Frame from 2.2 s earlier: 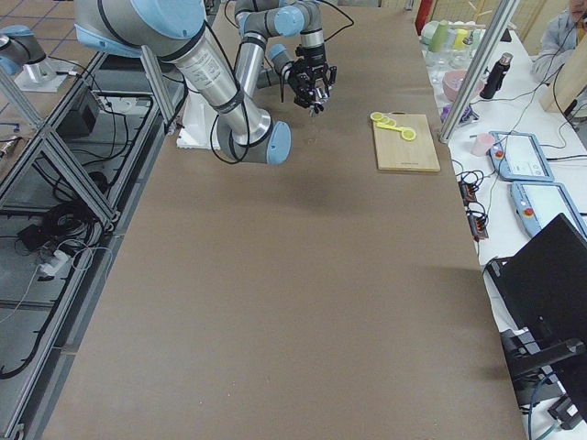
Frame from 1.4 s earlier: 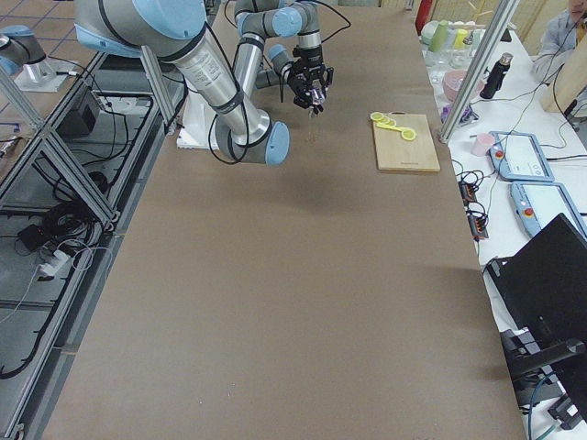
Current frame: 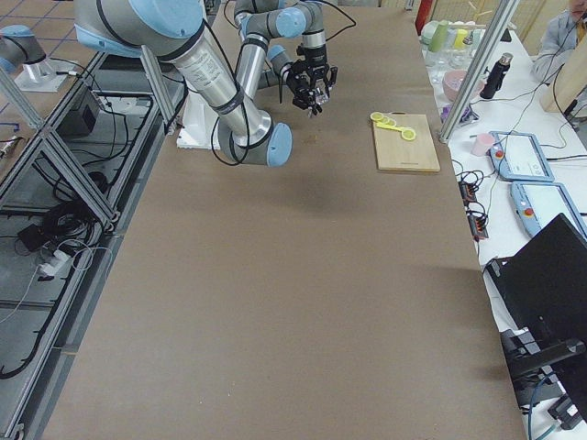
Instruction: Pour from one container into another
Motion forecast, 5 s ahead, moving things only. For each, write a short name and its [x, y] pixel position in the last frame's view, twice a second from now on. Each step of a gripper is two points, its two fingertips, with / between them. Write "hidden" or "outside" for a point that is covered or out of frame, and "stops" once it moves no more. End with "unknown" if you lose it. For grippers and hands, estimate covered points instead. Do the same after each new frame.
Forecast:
small clear glass: [321, 96] [328, 99] [335, 102] [342, 104] [347, 112] [353, 119] [357, 128] [358, 139] [357, 153] [354, 168] [349, 182]
steel jigger: [313, 106] [315, 103] [318, 100] [320, 97] hidden hidden hidden [346, 53] [343, 48] [340, 40] [327, 38]
robot's left gripper: [322, 111]/[318, 113] [322, 111]/[318, 113] [323, 111]/[319, 113] [328, 105]/[324, 107] [346, 84]/[342, 86] [356, 72]/[352, 75] [356, 65]/[353, 68] [355, 62]/[352, 65] [354, 58]/[350, 60] [352, 44]/[349, 47] [334, 40]/[333, 43]
robot's right gripper: [315, 102]/[327, 99] [324, 102]/[336, 99] [331, 107]/[343, 105] [336, 113]/[348, 110] [342, 117]/[355, 115] [348, 125]/[361, 123] [352, 133]/[365, 132] [354, 146]/[367, 146] [351, 157]/[364, 160] [350, 167]/[362, 172] [349, 179]/[361, 185]

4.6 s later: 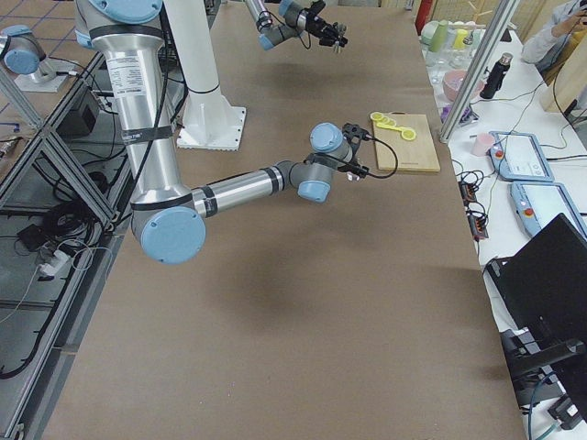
small clear glass: [353, 171] [347, 185] hidden hidden hidden hidden hidden hidden hidden hidden hidden
steel jigger: [339, 38] [324, 38] [322, 35] [322, 31] [322, 30] [321, 34] [320, 38] [318, 41] [316, 45] stops
robot's left gripper: [349, 41]/[346, 44] [333, 40]/[331, 42] [329, 33]/[328, 36] [330, 27]/[329, 30] [331, 28]/[331, 30] [329, 34]/[329, 36] [328, 37]/[328, 39] [326, 39]/[327, 41] [325, 42]/[325, 44] [322, 46]/[322, 48] [321, 47]/[322, 49]
robot's right gripper: [350, 170]/[362, 175] [348, 183]/[360, 188] [348, 193]/[360, 198] [344, 200]/[356, 206] [337, 203]/[349, 209] [334, 207]/[345, 213] [334, 209]/[345, 215] [334, 210]/[345, 216] [334, 210]/[346, 216] [330, 206]/[351, 216] [334, 194]/[356, 205]

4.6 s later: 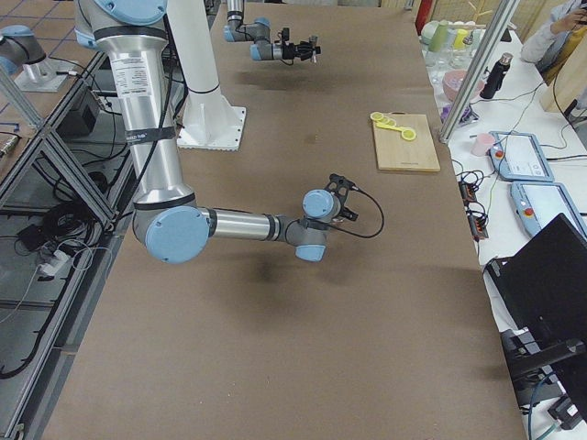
robot's right gripper: [330, 204]/[352, 215] [335, 190]/[357, 201] [343, 180]/[366, 191] [358, 196]/[380, 210] [369, 229]/[385, 250] [359, 265]/[367, 292] [342, 289]/[340, 320] [329, 302]/[323, 334] [318, 301]/[311, 334] stops

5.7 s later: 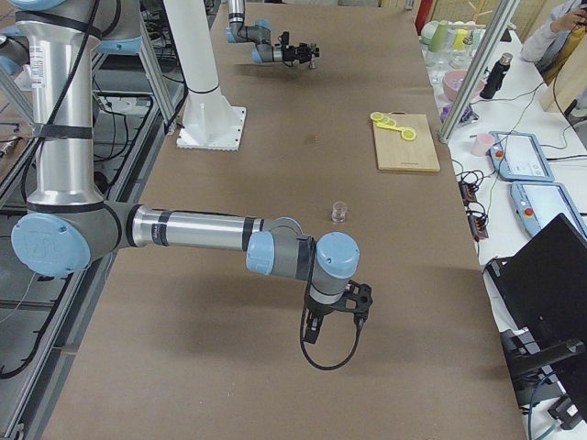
robot's left gripper: [320, 49]/[320, 52] [320, 48]/[320, 53] [317, 45]/[317, 56] [317, 45]/[317, 56] [317, 44]/[316, 55] [316, 43]/[315, 53] [316, 41]/[314, 51] [315, 38]/[314, 48] [313, 33]/[311, 43] [313, 28]/[310, 37] [313, 26]/[311, 36]

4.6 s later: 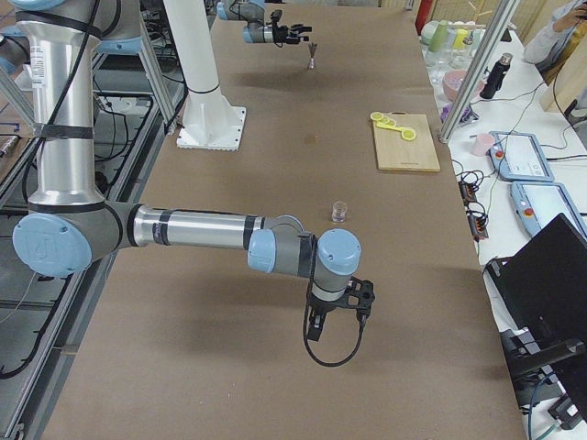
robot's left gripper: [313, 27]/[310, 36] [313, 27]/[312, 37] [313, 33]/[312, 44] [313, 35]/[312, 48] [321, 31]/[318, 44] [347, 17]/[343, 32] [378, 5]/[372, 19] [390, 3]/[385, 16] outside outside outside/[334, 3]

